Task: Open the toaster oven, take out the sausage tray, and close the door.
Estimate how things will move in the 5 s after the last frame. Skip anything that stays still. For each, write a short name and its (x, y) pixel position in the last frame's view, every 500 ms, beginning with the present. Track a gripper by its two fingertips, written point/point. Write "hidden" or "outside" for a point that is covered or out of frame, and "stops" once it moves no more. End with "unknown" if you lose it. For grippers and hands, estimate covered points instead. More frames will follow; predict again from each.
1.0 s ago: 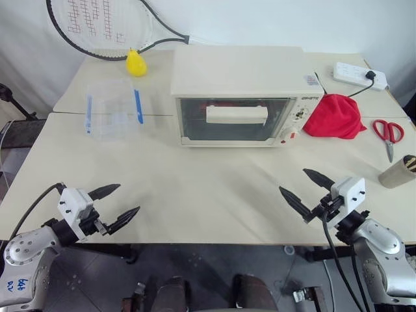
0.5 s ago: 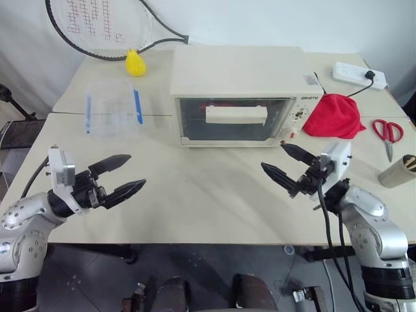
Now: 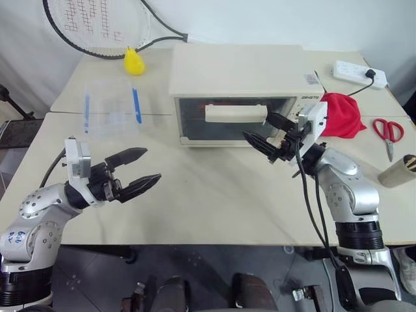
glass toaster oven door: (232, 120) (227, 131) (229, 145) (231, 152) (226, 169) (226, 170) (220, 170) (216, 169) (214, 169) (213, 168) (216, 168)
metal baking tray: (229, 103) (222, 103) (225, 103) (229, 103) (227, 103) (228, 103) (219, 103) (215, 103) (213, 103) (212, 110) (215, 127)
pinkish red sausage: (216, 105) (210, 105) (213, 105) (217, 105) (215, 105) (216, 105) (207, 105) (204, 104) (201, 104) (200, 112) (204, 129)
dark red sausage: hidden (254, 102) (258, 102) (262, 103) (259, 103) (260, 103) (252, 102) (248, 101) (246, 101) (246, 110) (252, 129)
left gripper: (148, 150)/(162, 175) (142, 148)/(157, 170) (162, 138)/(171, 150) (192, 136)/(194, 139) (196, 167)/(198, 169) (168, 152)/(177, 166) (155, 150)/(174, 174) (161, 134)/(178, 158) (167, 114)/(183, 137) (170, 104)/(185, 126) (171, 107)/(185, 128)
right gripper: (263, 116)/(242, 132) (256, 130)/(236, 155) (261, 151)/(244, 178) (268, 162)/(253, 190) (311, 164)/(289, 190) (242, 118)/(223, 149) (228, 108)/(221, 130) (224, 109)/(220, 123) (220, 111)/(218, 119) (219, 121)/(218, 126) (223, 142)/(223, 147)

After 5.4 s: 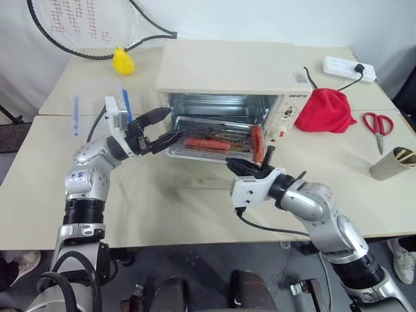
glass toaster oven door: (219, 168) (221, 168) (221, 168) (221, 168) (219, 169) (220, 168) (222, 168) (227, 148) (233, 124) (236, 120) (238, 120)
metal baking tray: (216, 140) (220, 150) (218, 154) (214, 154) (180, 162) (135, 167) (90, 172) (123, 175) (163, 182) (207, 185) (229, 190)
pinkish red sausage: (207, 144) (210, 154) (208, 158) (205, 161) (175, 168) (136, 173) (97, 178) (125, 182) (161, 188) (200, 190) (221, 196)
dark red sausage: (257, 144) (262, 149) (259, 149) (256, 148) (219, 147) (168, 141) (118, 135) (156, 145) (203, 161) (244, 181) (267, 196)
left gripper: (172, 109)/(186, 130) (171, 138)/(172, 145) (178, 146)/(175, 150) (187, 148)/(184, 152) (159, 160)/(157, 165) (117, 173)/(117, 178) (75, 185)/(77, 192) (105, 182)/(105, 189) (142, 182)/(140, 188) (185, 179)/(182, 183) (211, 180)/(207, 183)
right gripper: (226, 159)/(226, 164) (231, 168)/(232, 173) (231, 171)/(231, 177) (230, 172)/(230, 178) (237, 173)/(235, 183) (253, 178)/(252, 184) (268, 183)/(268, 185) (284, 176)/(279, 187) (307, 173)/(296, 194) (331, 185)/(312, 212) (343, 192)/(319, 221)

